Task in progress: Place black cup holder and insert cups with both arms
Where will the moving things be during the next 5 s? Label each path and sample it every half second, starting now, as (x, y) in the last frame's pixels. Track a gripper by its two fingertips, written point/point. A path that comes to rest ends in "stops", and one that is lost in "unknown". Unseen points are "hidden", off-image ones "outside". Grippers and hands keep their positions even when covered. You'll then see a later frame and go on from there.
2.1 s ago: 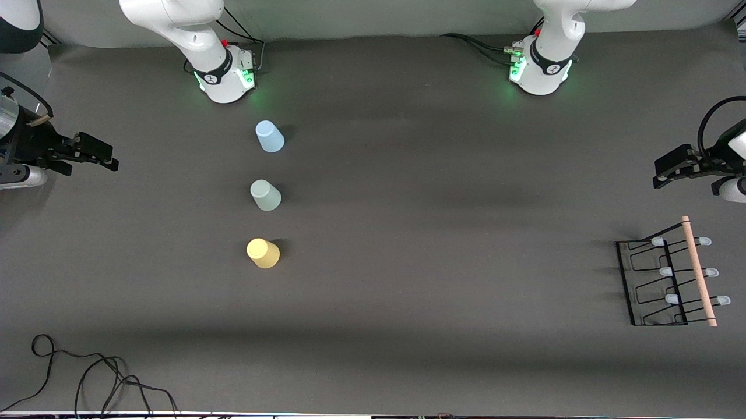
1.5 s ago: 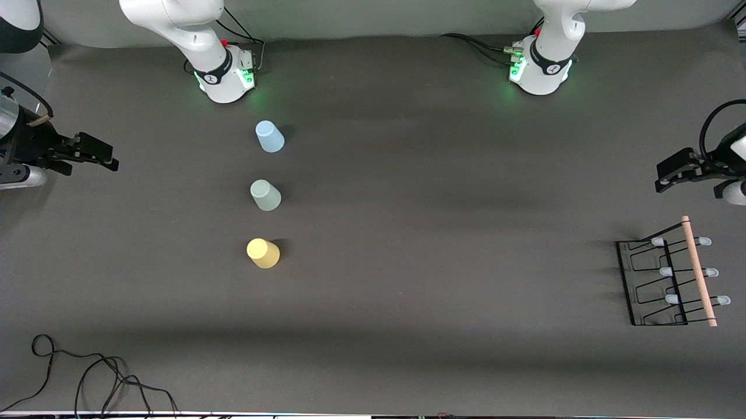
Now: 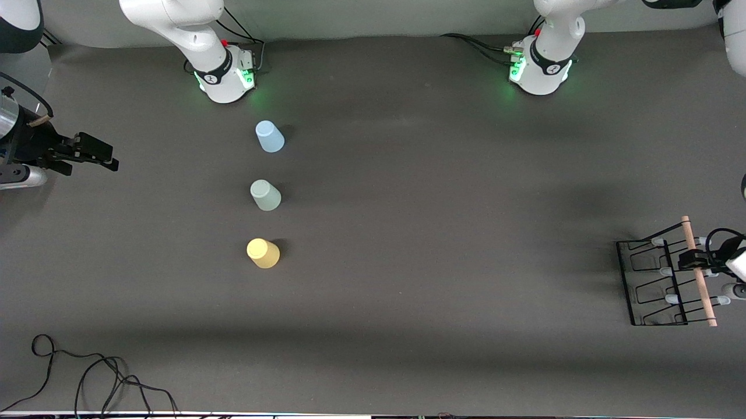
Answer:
black wire cup holder with wooden handle: (669, 276) (669, 276) (667, 275) (645, 273) (615, 268) (547, 249) (472, 223) (421, 218) (396, 218) stops
robot's left gripper: (683, 266)/(713, 268) (683, 266)/(704, 269) (688, 267)/(695, 268) (678, 267)/(685, 268) (636, 262)/(643, 262) (564, 240)/(571, 240) (469, 207)/(476, 207) (413, 201)/(419, 200) (390, 202)/(396, 202) (388, 204)/(394, 204) (376, 206)/(401, 205)

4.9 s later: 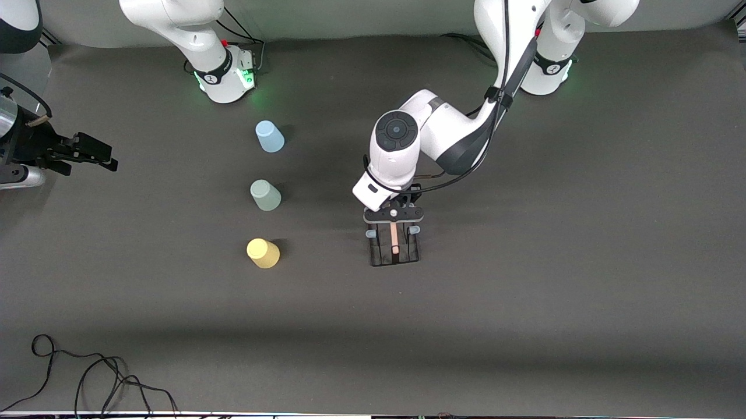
pale green cup: (266, 194) (266, 194) (266, 194) (266, 194) (266, 194) (266, 194) (266, 194) (266, 194) (265, 194) (260, 189) (276, 180)
robot's left gripper: (379, 206)/(399, 205) (387, 209)/(424, 207) (468, 228)/(512, 224) (586, 228)/(633, 228) (642, 197)/(692, 200) (671, 177)/(724, 179) (668, 179)/(721, 182) (670, 197)/(724, 200) (667, 176)/(722, 182) stops
robot's right gripper: (72, 171)/(115, 167) (72, 171)/(115, 167) (91, 176)/(132, 177) (165, 192)/(201, 195) (211, 195)/(242, 197) (231, 199)/(261, 202) (240, 200)/(269, 203) (247, 195)/(276, 198) (249, 193)/(274, 196) (247, 188)/(268, 190) (252, 172)/(275, 177)

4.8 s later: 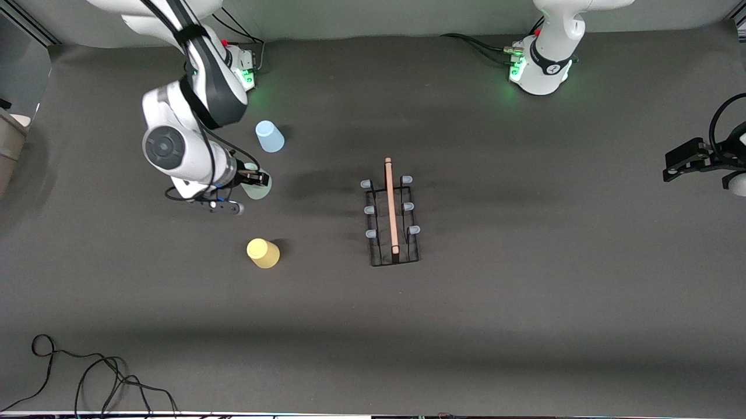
pale green cup: (255, 182) (301, 177) (342, 181) (363, 186) (367, 191) stops
robot's right gripper: (240, 178)/(262, 182) (285, 166)/(308, 172) (337, 173)/(359, 182) (350, 177)/(371, 186) (355, 181)/(376, 190) (352, 179)/(382, 192) (302, 182)/(336, 193) (246, 217)/(280, 222) (235, 236)/(267, 240) (241, 244)/(270, 248) (244, 247)/(271, 251)

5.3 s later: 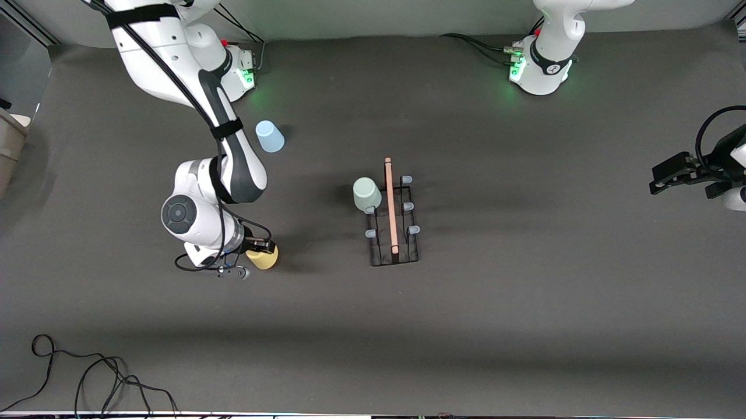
yellow cup: (261, 254) (276, 242) (311, 236) (351, 234) (370, 234) (373, 238) stops
robot's right gripper: (248, 248)/(269, 251) (253, 234)/(274, 239) (301, 226)/(323, 234) (342, 222)/(363, 234) (361, 220)/(381, 231) (364, 226)/(384, 237) (355, 226)/(382, 240) (276, 209)/(309, 221) (168, 178)/(207, 183) (90, 172)/(135, 174) (88, 185)/(134, 187)

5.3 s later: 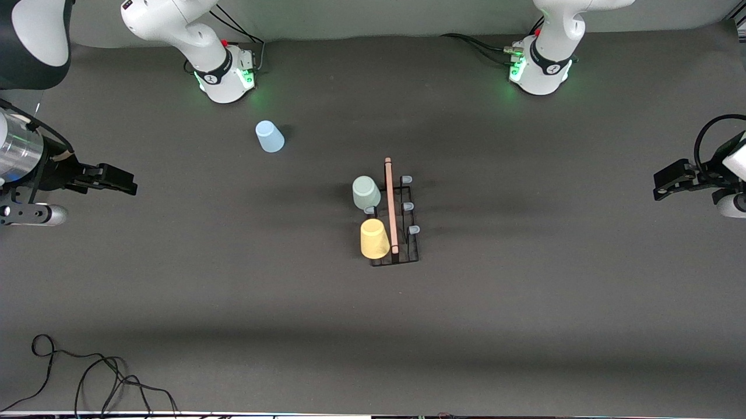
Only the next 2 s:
robot's right gripper: (89, 189)/(134, 190) (77, 186)/(121, 186) (80, 177)/(124, 176) stops

